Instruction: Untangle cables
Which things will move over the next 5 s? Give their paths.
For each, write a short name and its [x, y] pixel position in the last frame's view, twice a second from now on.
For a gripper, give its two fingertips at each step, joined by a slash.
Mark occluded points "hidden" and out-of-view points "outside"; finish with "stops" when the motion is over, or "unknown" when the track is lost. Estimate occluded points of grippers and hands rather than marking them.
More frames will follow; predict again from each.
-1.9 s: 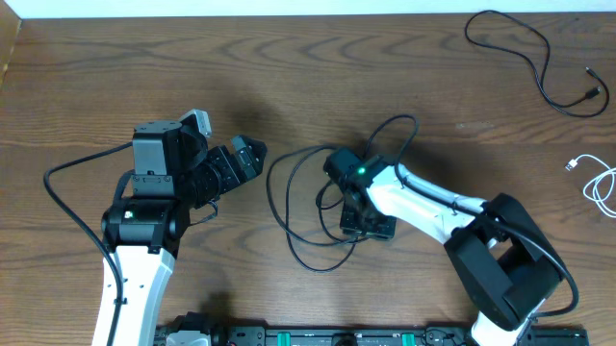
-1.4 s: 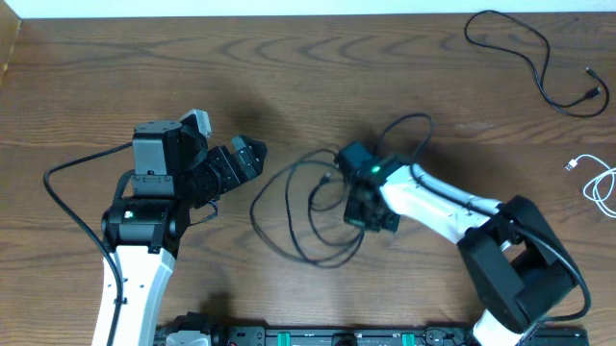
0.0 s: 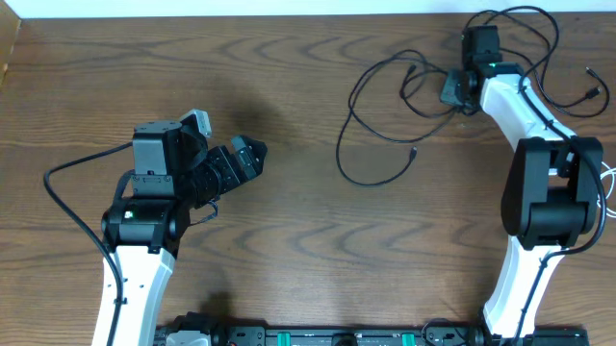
long black cable: [399, 113] [400, 114] [400, 114] [400, 114] [400, 114] [406, 106] [406, 106] [406, 106] [406, 105] [406, 96] [407, 74]
robot's right gripper: [460, 92]/[465, 94] [434, 70]/[480, 81] [357, 130]/[399, 129] [338, 186]/[371, 176] [356, 182]/[367, 176] [378, 161]/[378, 161] [384, 107]/[384, 106] [371, 160]/[371, 160] [385, 189]/[385, 189] [395, 155]/[395, 155] [393, 117]/[393, 117]

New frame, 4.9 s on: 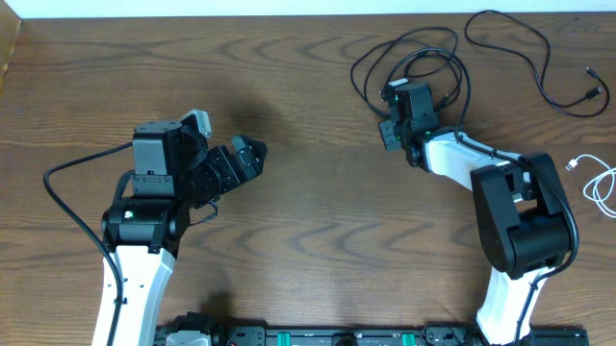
robot's right gripper: [395, 118]/[395, 118] [370, 87]/[372, 86] [481, 19]/[495, 14] [543, 87]/[558, 82] [565, 174]/[589, 168] outside outside outside outside outside [523, 226]/outside

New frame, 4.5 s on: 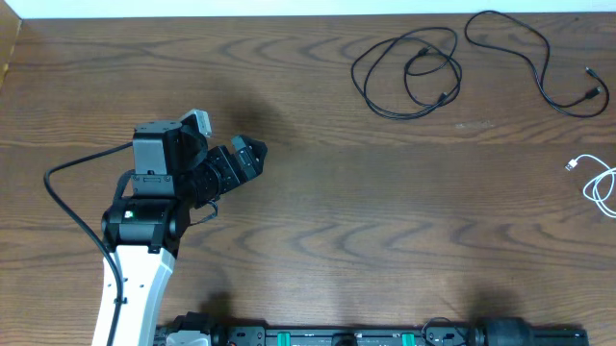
robot's left gripper: [227, 166]/[265, 148] [227, 166]/[265, 148] [227, 166]/[265, 148] [227, 166]/[265, 148] [227, 166]/[265, 148] [227, 166]/[265, 148] [227, 166]/[265, 148] [227, 166]/[265, 148] [227, 166]/[265, 148] [227, 166]/[265, 148] [199, 196]/[243, 187]
robot's right gripper: outside [523, 226]/outside [499, 210]/[586, 196] [485, 187]/[558, 177] [468, 184]/[531, 177] [460, 192]/[516, 187] stops

